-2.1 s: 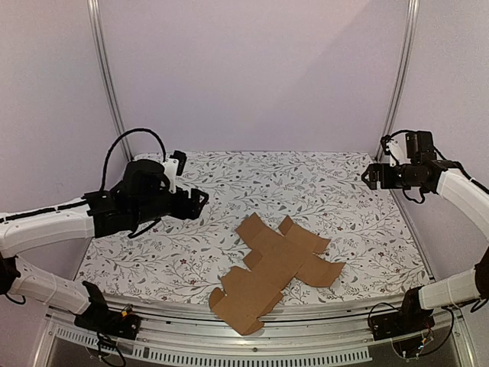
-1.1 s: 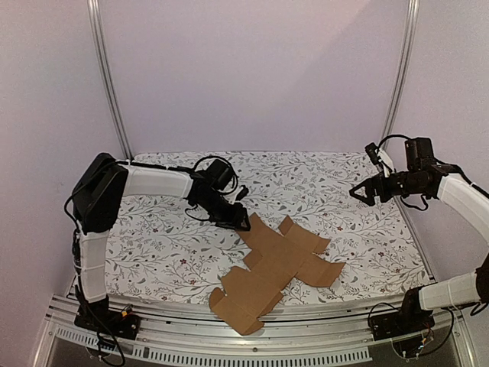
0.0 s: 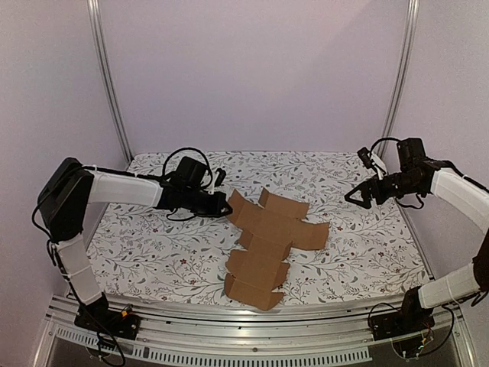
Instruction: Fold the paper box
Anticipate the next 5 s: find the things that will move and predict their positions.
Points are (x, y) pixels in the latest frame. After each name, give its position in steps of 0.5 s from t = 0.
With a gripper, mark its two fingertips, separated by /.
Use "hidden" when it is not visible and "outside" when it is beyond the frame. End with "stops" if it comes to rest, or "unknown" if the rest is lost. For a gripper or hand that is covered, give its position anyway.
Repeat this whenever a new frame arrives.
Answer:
brown cardboard box blank: (267, 242) (281, 243) (281, 244) (282, 244) (281, 243) (280, 243) (284, 241) (284, 245) (285, 250) (285, 252) (287, 253)
robot's left gripper: (231, 211)/(232, 211) (244, 209)/(244, 209) (243, 212)/(243, 212) (244, 210)/(244, 210) (243, 208)/(243, 208) (239, 207)/(245, 211) (207, 196)/(220, 204) (214, 219)/(221, 223) (240, 214)/(248, 220) (245, 230)/(253, 237) (252, 233)/(262, 242)
robot's right gripper: (346, 197)/(360, 189) (325, 181)/(332, 176) (314, 203)/(318, 200) (314, 202)/(318, 198) (310, 204)/(312, 202) (309, 204)/(309, 204) (302, 189)/(302, 189) (288, 198)/(288, 198) (280, 199)/(279, 198) (282, 201)/(282, 200) (286, 202)/(286, 202)

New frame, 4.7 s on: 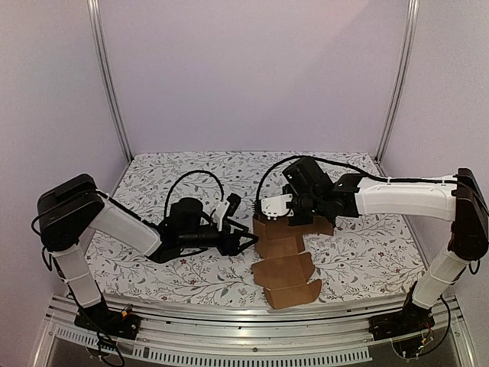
brown cardboard box blank: (285, 253) (288, 253) (292, 260) (293, 265) (293, 265) (293, 265) (293, 265) (286, 264) (288, 233) (293, 214) (286, 217)
robot's left gripper: (249, 231)/(258, 240) (254, 235)/(263, 244) (255, 236)/(264, 244) (253, 215)/(268, 220) (257, 215)/(268, 217) (257, 227)/(264, 228) (240, 213)/(254, 212) (258, 227)/(258, 227) (251, 201)/(251, 201) (252, 195)/(252, 195) (250, 195)/(250, 195)
robot's right gripper: (284, 205)/(284, 204) (288, 206)/(288, 204) (288, 221)/(288, 215) (314, 199)/(319, 189) (329, 217)/(341, 212) (327, 227)/(335, 228) (328, 227)/(331, 227) (328, 222)/(335, 222) (315, 164)/(321, 153) (303, 175)/(308, 162) (308, 177)/(309, 173)

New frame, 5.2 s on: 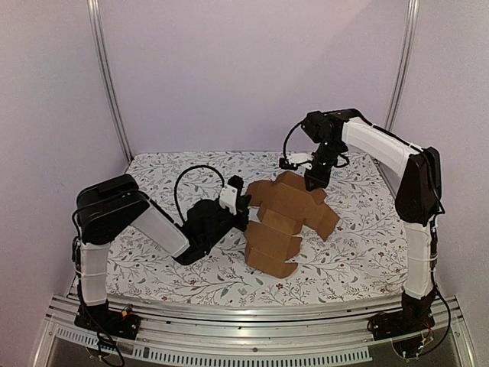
brown cardboard box blank: (283, 219) (282, 228) (278, 226) (277, 223) (279, 226) (285, 233) (291, 242) (290, 238) (296, 243) (298, 247) (289, 256)
robot's left gripper: (250, 196)/(250, 197) (225, 202)/(240, 211) (217, 201)/(232, 207) (225, 215)/(236, 229) (217, 207)/(231, 214) (238, 218)/(250, 226) (247, 218)/(258, 227) (245, 223)/(256, 234) (251, 219)/(261, 230) (260, 222)/(272, 232) (262, 229)/(274, 237)
robot's right gripper: (309, 189)/(309, 188) (301, 193)/(301, 192) (289, 183)/(289, 182) (286, 182)/(286, 181) (286, 187)/(286, 185) (289, 202)/(289, 198) (289, 199)/(289, 198) (285, 197)/(285, 196) (287, 203)/(286, 199) (289, 207)/(289, 204) (295, 214)/(296, 211)

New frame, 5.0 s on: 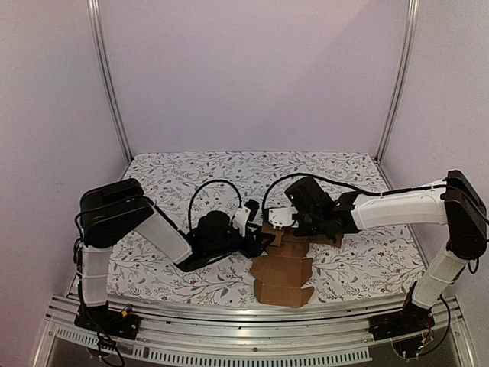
brown cardboard box blank: (290, 256) (287, 256) (288, 252) (286, 245) (283, 241) (281, 239) (275, 230) (271, 235) (270, 247) stops
robot's left gripper: (262, 229)/(274, 237) (263, 228)/(274, 236) (262, 228)/(273, 236) (256, 210)/(268, 217) (253, 225)/(264, 233) (247, 234)/(256, 242) (239, 235)/(249, 244) (222, 230)/(232, 240) (211, 231)/(223, 240) (199, 226)/(212, 235) (178, 203)/(194, 209)
robot's right gripper: (295, 214)/(296, 211) (297, 217)/(297, 214) (295, 212)/(296, 212) (279, 197)/(279, 197) (279, 203)/(279, 203) (280, 201)/(280, 200) (276, 203)/(276, 202) (266, 195)/(266, 195) (266, 226)/(266, 226) (273, 229)/(273, 228) (274, 218)/(274, 218)

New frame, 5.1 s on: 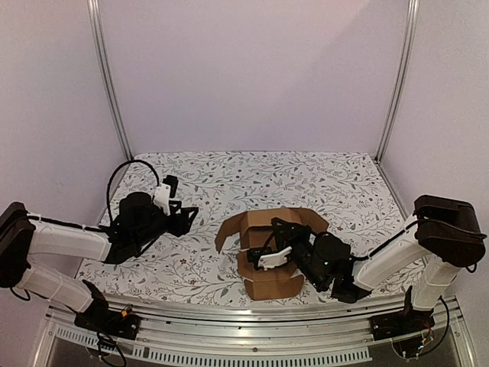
brown cardboard box blank: (271, 249) (277, 257) (282, 263) (285, 264) (284, 264) (285, 263) (283, 262) (278, 259) (277, 256) (276, 250) (276, 249)
robot's left gripper: (182, 204)/(198, 210) (232, 221)/(242, 231) (237, 235)/(245, 247) (240, 238)/(249, 251) (231, 237)/(240, 249) (243, 232)/(251, 242) (241, 222)/(250, 232) (220, 227)/(234, 238) (207, 234)/(224, 240) (249, 257)/(250, 258) (255, 260)/(255, 260)
robot's right gripper: (274, 219)/(274, 218) (276, 224)/(276, 223) (279, 233)/(279, 232) (282, 233)/(282, 233) (282, 234)/(282, 234) (279, 231)/(279, 231) (280, 227)/(280, 227) (280, 229)/(280, 229) (278, 219)/(278, 218) stops

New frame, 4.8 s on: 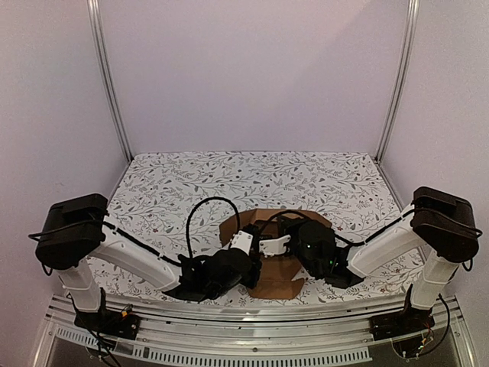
brown cardboard box blank: (275, 248) (277, 250) (279, 249) (278, 249) (277, 249) (281, 249) (284, 250) stops
robot's left gripper: (258, 257)/(258, 257) (252, 261)/(252, 261) (248, 262)/(248, 262) (217, 222)/(228, 228) (193, 214)/(204, 217) (236, 221)/(245, 227) (249, 228)/(257, 235) (252, 238)/(260, 248) (258, 236)/(266, 245) (261, 238)/(267, 244) (263, 232)/(270, 237)
robot's right gripper: (279, 217)/(279, 216) (284, 219)/(284, 219) (284, 217)/(284, 216) (284, 217)/(284, 216) (283, 216)/(284, 216) (284, 215)/(284, 214) (285, 215)/(285, 215) (285, 215)/(285, 214) (284, 219)/(284, 218) (287, 223)/(287, 223) (284, 219)/(284, 218)

